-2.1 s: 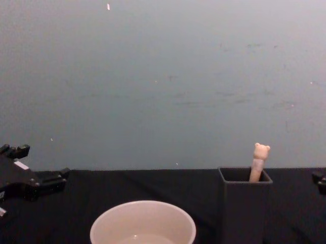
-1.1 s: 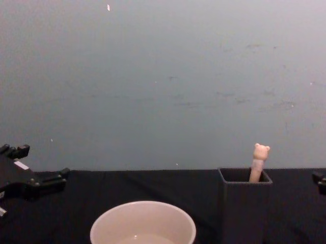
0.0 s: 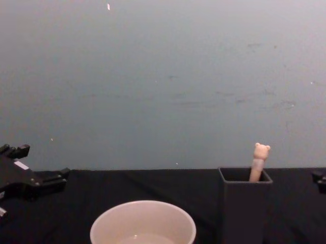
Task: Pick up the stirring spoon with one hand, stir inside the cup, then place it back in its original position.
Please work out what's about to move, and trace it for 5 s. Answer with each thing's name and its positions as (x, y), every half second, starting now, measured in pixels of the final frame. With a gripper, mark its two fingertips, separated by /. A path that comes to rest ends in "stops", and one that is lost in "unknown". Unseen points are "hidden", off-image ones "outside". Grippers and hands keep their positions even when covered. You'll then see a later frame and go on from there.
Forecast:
spoon with pink bear handle: (251, 200) (251, 200) (251, 200) (251, 200) (251, 200) (251, 200) (250, 194) (249, 186) (248, 177) (235, 157) (220, 134)
robot's right gripper: (318, 176)/outside (303, 154)/outside (271, 154)/(298, 146) (245, 159)/(271, 149) (239, 160)/(264, 151) (240, 160)/(263, 151) (245, 157)/(258, 152) (250, 156)/(256, 154) (249, 140)/(255, 138) (257, 90)/(263, 88) (263, 45)/(269, 44)

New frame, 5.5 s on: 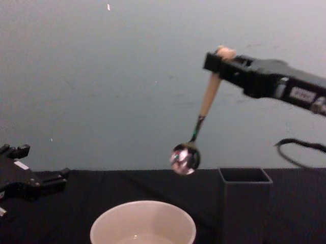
spoon with pink bear handle: (204, 111) (184, 139) (164, 168) (144, 196) (146, 199) (168, 199) (148, 208) (143, 209) (161, 198) (157, 196) (148, 195)
robot's right gripper: (210, 61)/(216, 59) (163, 107)/(169, 103) (143, 145)/(150, 139) (136, 155)/(143, 148) (137, 160)/(144, 152) (159, 158)/(165, 151) (145, 170)/(151, 162) (128, 161)/(135, 154) (152, 156)/(158, 149) (164, 163)/(169, 156) (134, 169)/(140, 161)

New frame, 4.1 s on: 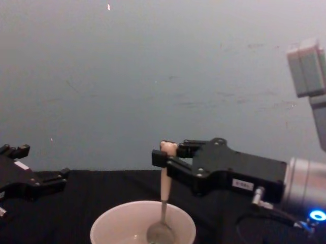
spoon with pink bear handle: (165, 196) (155, 195) (146, 195) (148, 193) (167, 191) (157, 201) (139, 213) (151, 198) (167, 196) (159, 212) (136, 213)
robot's right gripper: (158, 156)/(164, 149) (160, 164)/(166, 156) (129, 165)/(136, 158) (143, 149)/(150, 143) (162, 147)/(168, 141) (160, 167)/(166, 159) (131, 169)/(138, 162) (145, 155)/(152, 149) (161, 154)/(167, 147) (152, 170)/(158, 162) (123, 168)/(130, 161)

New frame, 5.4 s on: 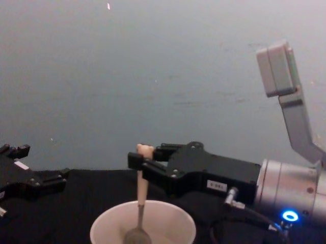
spoon with pink bear handle: (141, 201) (154, 191) (171, 156) (204, 113) (250, 99) (254, 134) (252, 170) (253, 191) (252, 201) stops
robot's right gripper: (133, 159)/(140, 153) (149, 151)/(156, 145) (165, 112)/(172, 107) (205, 65)/(211, 61) (252, 51)/(258, 48) (254, 86)/(260, 82) (250, 130)/(256, 126) (249, 151)/(255, 148) (247, 159)/(254, 156) (245, 160)/(254, 155) (237, 163)/(259, 151)

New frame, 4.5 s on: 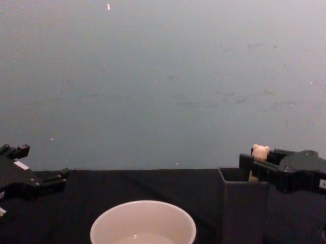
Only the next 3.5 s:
robot's right gripper: (245, 160)/(254, 155) (237, 163)/(259, 151) (237, 140)/(266, 126) (279, 108)/(317, 99) (268, 168)/(305, 157) (268, 175)/(304, 163) stops

